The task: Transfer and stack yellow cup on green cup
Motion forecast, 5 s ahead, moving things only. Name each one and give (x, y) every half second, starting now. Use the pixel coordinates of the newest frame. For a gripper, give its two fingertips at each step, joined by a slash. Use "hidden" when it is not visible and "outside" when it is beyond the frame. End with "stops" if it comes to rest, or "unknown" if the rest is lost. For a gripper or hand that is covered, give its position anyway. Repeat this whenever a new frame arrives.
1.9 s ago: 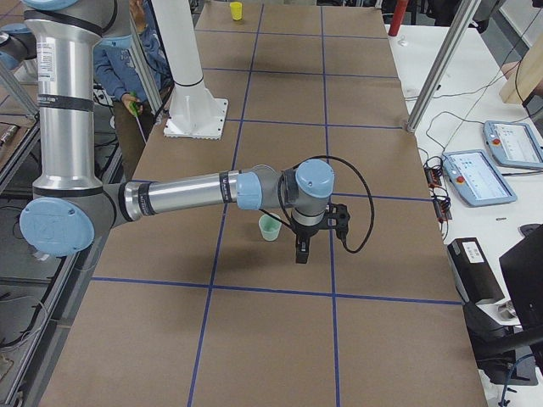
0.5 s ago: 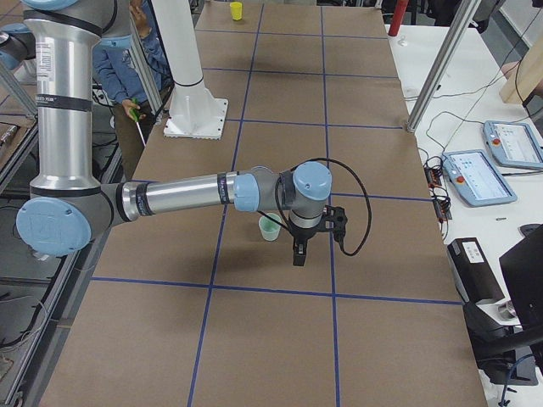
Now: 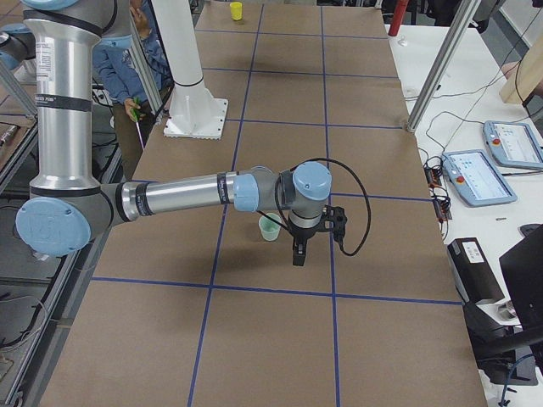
robot's left gripper: outside/(304, 1) outside/(305, 1) outside/(305, 4) (299, 11)/(305, 17) (295, 19)/(304, 25) (281, 23)/(293, 29) (262, 19)/(276, 22) (248, 19)/(261, 19) (240, 23)/(253, 21) (238, 19)/(251, 17) (238, 18)/(250, 16)
robot's right gripper: (298, 234)/(297, 261) (298, 234)/(297, 261) (297, 234)/(296, 262) (297, 233)/(296, 261) (297, 227)/(297, 255) (294, 221)/(294, 249) (287, 212)/(288, 239) (285, 209)/(287, 236) stops

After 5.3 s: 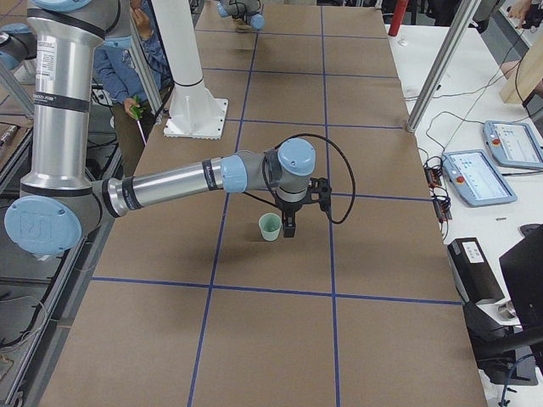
robot's left gripper: (237, 18)/(249, 16) (234, 17)/(246, 14) (234, 15)/(246, 13) (232, 17)/(244, 15) (231, 18)/(243, 16) (232, 17)/(241, 15) (232, 0)/(240, 0) outside outside/(275, 3) (287, 7)/(295, 11) (315, 23)/(322, 27)
robot's right gripper: (285, 205)/(287, 232) (285, 203)/(287, 229) (285, 199)/(288, 225) (285, 197)/(288, 224) (285, 197)/(288, 224) (285, 196)/(288, 222) (285, 195)/(288, 221) (290, 193)/(293, 219) (295, 196)/(298, 222) (295, 201)/(298, 228) (299, 201)/(302, 227)

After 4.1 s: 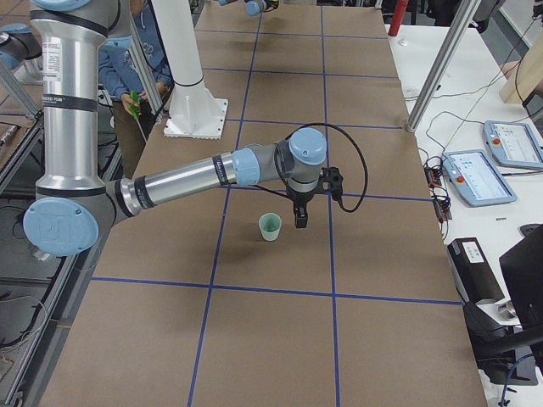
yellow cup: hidden hidden hidden (337, 45) (342, 59) (344, 68) hidden hidden hidden hidden hidden
robot's left gripper: (271, 2)/(279, 6) (292, 8)/(300, 12) (322, 29)/(328, 33) (344, 52)/(348, 57) (352, 71)/(350, 77) (340, 86)/(332, 90) (337, 86)/(327, 91) (331, 87)/(320, 92) (322, 93)/(310, 99) (319, 95)/(305, 101) (319, 96)/(305, 101)
robot's right gripper: (295, 197)/(298, 224) (296, 202)/(298, 228) (301, 200)/(304, 226) (308, 189)/(312, 214) (322, 156)/(329, 179) (323, 128)/(330, 147) (315, 102)/(323, 120) (313, 90)/(319, 109) (314, 82)/(318, 101) (312, 85)/(315, 101) (307, 86)/(310, 102)

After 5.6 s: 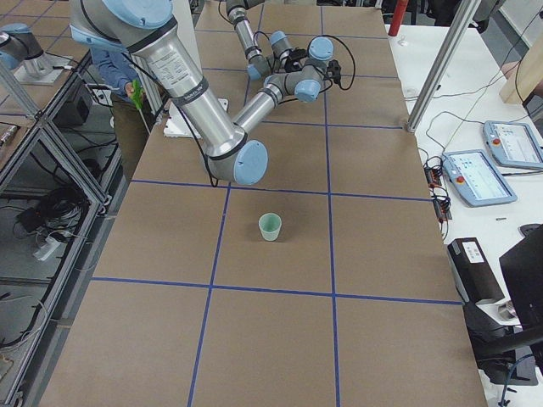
yellow cup: hidden hidden hidden hidden hidden (313, 174) (295, 192) (276, 211) (271, 215) (271, 215) (270, 223)
robot's left gripper: (319, 96)/(305, 101) (319, 94)/(303, 101) (313, 95)/(297, 103) (319, 89)/(303, 97) (338, 74)/(327, 86) (347, 63)/(341, 74) (345, 48)/(342, 57) (340, 38)/(338, 45) (339, 36)/(338, 43) stops
robot's right gripper: (306, 89)/(308, 98) (305, 92)/(305, 93) (320, 102)/(320, 103) (336, 121)/(336, 122) (327, 149)/(327, 150) (309, 189)/(309, 190) (284, 212)/(284, 213) (275, 218)/(275, 219) (272, 221)/(272, 222) stops

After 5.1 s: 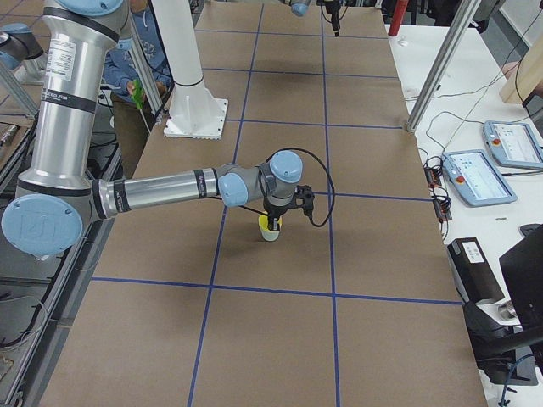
robot's left gripper: (341, 32)/(340, 39) (343, 19)/(341, 26) (328, 2)/(326, 10) outside/(304, 0) outside/(295, 1) stops
robot's right gripper: (270, 221)/(270, 225) (274, 210)/(275, 232) (293, 209)/(294, 233) (307, 216)/(307, 241) (309, 217)/(308, 242) (306, 220)/(304, 246) (298, 228)/(294, 254) (297, 229)/(292, 256) (296, 234)/(291, 260) (295, 236)/(289, 262) (295, 239)/(289, 265)

